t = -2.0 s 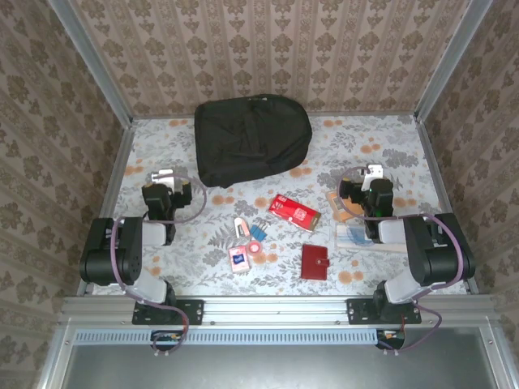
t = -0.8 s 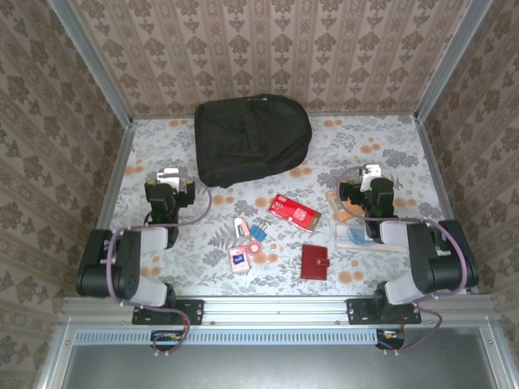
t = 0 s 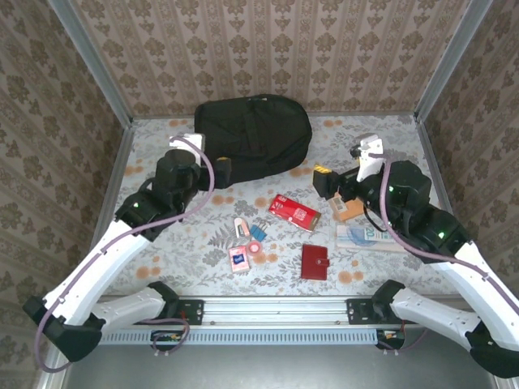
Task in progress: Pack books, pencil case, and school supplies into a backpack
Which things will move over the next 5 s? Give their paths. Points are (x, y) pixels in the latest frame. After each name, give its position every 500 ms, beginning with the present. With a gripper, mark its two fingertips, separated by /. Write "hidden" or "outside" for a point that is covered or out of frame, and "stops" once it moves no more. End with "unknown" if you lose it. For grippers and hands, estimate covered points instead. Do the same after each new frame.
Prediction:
black backpack: (250, 139) (250, 139) (250, 139) (252, 139) (253, 139) (260, 138) (249, 142) (217, 155) (204, 160) (205, 160) (210, 160)
left gripper: (180, 158)/(224, 159) (218, 147)/(239, 157) (256, 136)/(255, 155) (260, 139)/(259, 156) (266, 144)/(265, 151) (272, 147)/(271, 151) (250, 149)/(249, 153) (221, 149)/(218, 156) (247, 135)/(242, 151) (274, 137)/(271, 152) (282, 147)/(278, 158)
right gripper: (316, 167)/(358, 173) (309, 171)/(329, 182) (302, 174)/(300, 191) (302, 186)/(301, 203) (302, 186)/(301, 203) (303, 187)/(302, 203) (309, 185)/(307, 201) (312, 184)/(310, 201) (311, 187)/(309, 204) (312, 189)/(309, 206) (313, 192)/(311, 209)

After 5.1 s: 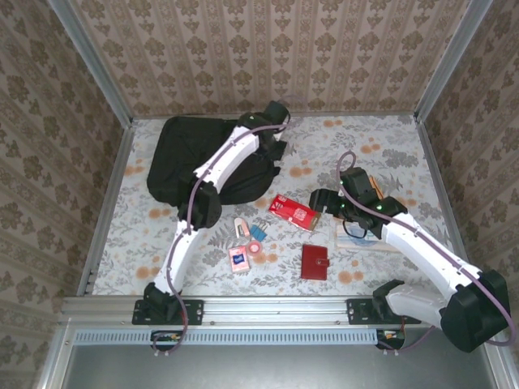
black backpack: (211, 160) (199, 160) (212, 156) (227, 159) (243, 166) (243, 181) (248, 196) (251, 200) (251, 198) (248, 189) (257, 170)
left gripper: (283, 149)/(279, 160) (264, 152)/(261, 159) (277, 145)/(274, 151) (288, 155)/(285, 160) (297, 176)/(294, 181) (289, 202)/(286, 206) (253, 191)/(250, 202) (216, 183)/(218, 201) (206, 201)/(212, 213) (210, 187)/(212, 191) (227, 155)/(229, 158)
right gripper: (314, 192)/(311, 209) (304, 200)/(303, 218) (311, 200)/(309, 217) (324, 196)/(321, 213) (342, 191)/(337, 207) (338, 190)/(332, 205) (318, 168)/(313, 184) (300, 158)/(297, 174) (292, 169)/(290, 184) (293, 174)/(291, 188) (300, 172)/(298, 187)

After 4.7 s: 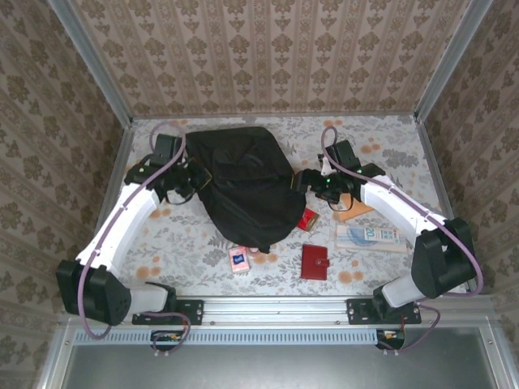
black backpack: (247, 184) (264, 161) (274, 146) (255, 156) (255, 156) (255, 159) (255, 164) (258, 170) (255, 168) (253, 167) (250, 165)
blue binder clips: hidden hidden (251, 224) (251, 224) (251, 224) (251, 226) (249, 231) (247, 241) stops
small pink and white stapler: hidden hidden (241, 229) (241, 229) (241, 229) (238, 230) (234, 233) (230, 237) stops
left gripper: (210, 175)/(212, 178) (239, 142)/(240, 145) (255, 117)/(257, 121) (239, 130)/(239, 140) (291, 167)/(285, 178) (304, 187)/(297, 196) (291, 194)/(286, 201) (280, 188)/(273, 203) (280, 183)/(275, 197) (280, 178)/(276, 192) (280, 172)/(277, 186)
right gripper: (294, 174)/(292, 189) (304, 171)/(301, 186) (312, 169)/(308, 184) (315, 170)/(310, 185) (336, 171)/(330, 186) (338, 172)/(333, 187) (324, 175)/(323, 190) (295, 179)/(312, 197) (291, 177)/(304, 192) (286, 174)/(295, 187) (282, 172)/(288, 182)

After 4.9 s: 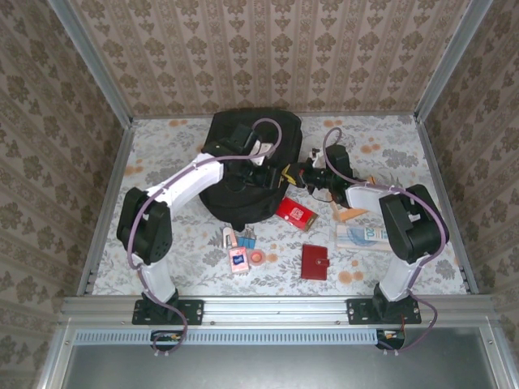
black backpack: (251, 165) (250, 165) (249, 164) (249, 164) (251, 166) (258, 166) (262, 157) (265, 154) (270, 156) (276, 158) (278, 159)
left gripper: (281, 173)/(277, 187) (277, 169)/(277, 180) (274, 164)/(276, 172) (274, 167)/(275, 169) (272, 176)/(272, 178) (266, 185)/(266, 188) (251, 188)/(252, 191) (241, 190)/(242, 193) (258, 188)/(259, 191) (275, 186)/(276, 189) (274, 186)/(275, 189)
right gripper: (282, 173)/(289, 182) (281, 171)/(285, 178) (279, 169)/(282, 174) (278, 169)/(280, 172) (281, 174)/(283, 177) (288, 176)/(290, 178) (290, 168)/(291, 170) (292, 166)/(295, 170) (291, 174)/(298, 184) (289, 182)/(300, 197) (293, 187)/(298, 195)

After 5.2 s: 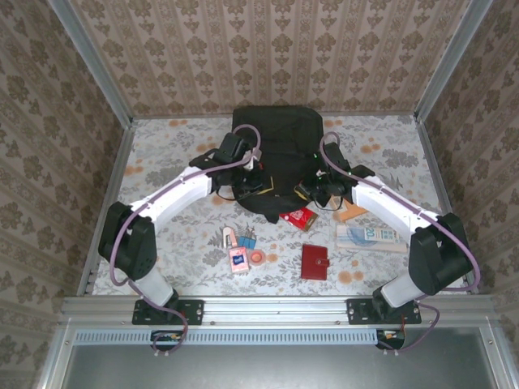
black backpack: (278, 159) (280, 159) (278, 156) (269, 155) (261, 154) (254, 154) stops
left gripper: (272, 186)/(272, 189) (257, 186)/(258, 190) (245, 179)/(245, 182) (254, 179)/(254, 182) (263, 179)/(263, 182) (270, 180)/(270, 183) (267, 182)/(267, 185) (265, 183)/(265, 186) (262, 184)/(262, 188) (252, 185)/(252, 188) (245, 179)/(245, 182)
right gripper: (295, 189)/(297, 192) (299, 188)/(301, 191) (300, 184)/(302, 186) (298, 178)/(306, 184) (297, 172)/(310, 182) (293, 169)/(311, 182) (283, 176)/(299, 190) (275, 181)/(289, 196) (281, 186)/(283, 189) stops

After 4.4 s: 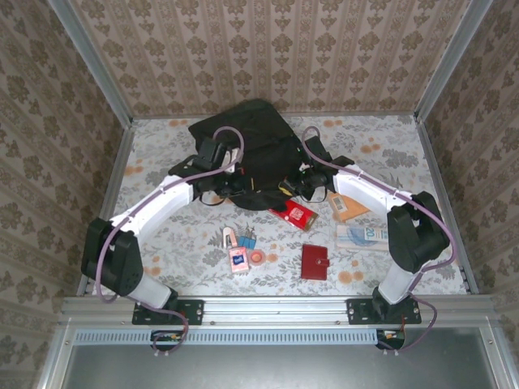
black backpack: (250, 153) (250, 152) (250, 151) (250, 150) (255, 153) (261, 155) (262, 156) (265, 158) (263, 160) (259, 163) (256, 165)
red flat packet: (293, 212) (293, 212) (293, 212) (293, 212) (293, 212) (293, 212) (293, 212) (293, 212) (290, 215) (286, 218) (285, 220)
left gripper: (253, 186)/(253, 190) (246, 180)/(247, 183) (240, 174)/(240, 177) (236, 164)/(237, 167) (261, 169)/(262, 172) (280, 178)/(280, 181) (279, 178)/(279, 181) (257, 181)/(257, 184) (245, 182)/(245, 185) (235, 182)/(235, 186) (258, 164)/(254, 176)
right gripper: (279, 186)/(281, 189) (280, 182)/(281, 186) (281, 179)/(281, 182) (281, 175)/(281, 178) (281, 174)/(291, 187) (285, 176)/(299, 197) (289, 183)/(294, 193) (291, 189)/(293, 193) (299, 180)/(301, 185) (309, 169)/(311, 176) (305, 174)/(311, 183)

